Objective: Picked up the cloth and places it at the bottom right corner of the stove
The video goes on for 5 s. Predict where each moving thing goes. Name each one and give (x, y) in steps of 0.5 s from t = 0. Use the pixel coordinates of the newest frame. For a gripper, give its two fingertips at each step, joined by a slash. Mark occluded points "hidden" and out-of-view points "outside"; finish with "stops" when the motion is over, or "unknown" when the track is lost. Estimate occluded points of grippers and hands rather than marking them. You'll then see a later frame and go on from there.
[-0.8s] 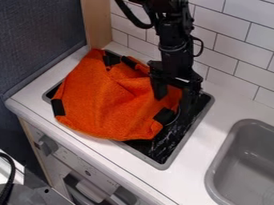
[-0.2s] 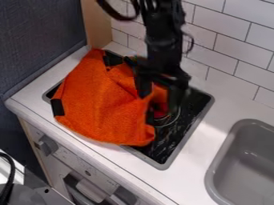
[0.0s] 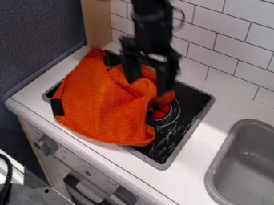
orange cloth with black patches: (110, 99) (110, 99) (110, 99) (110, 100) (113, 104) (116, 105) (119, 104) (116, 99) (152, 111) (188, 124) (195, 135)
black robot gripper: (131, 83)/(161, 96) (107, 77)/(137, 86) (93, 79)/(120, 83) (95, 90)/(115, 92) (96, 89)/(109, 91) (95, 82)/(107, 83) (91, 69)/(101, 72) (96, 53)/(107, 57) (143, 72)/(154, 77) (189, 90)/(201, 98) (190, 115)/(200, 123)

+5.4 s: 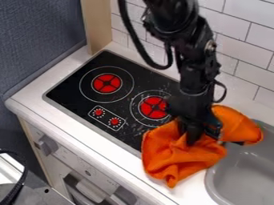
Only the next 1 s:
orange cloth with black patches: (195, 144) (189, 139) (182, 131)
black robot gripper: (182, 137)/(190, 145) (175, 115)/(193, 125) (165, 99)/(198, 112)

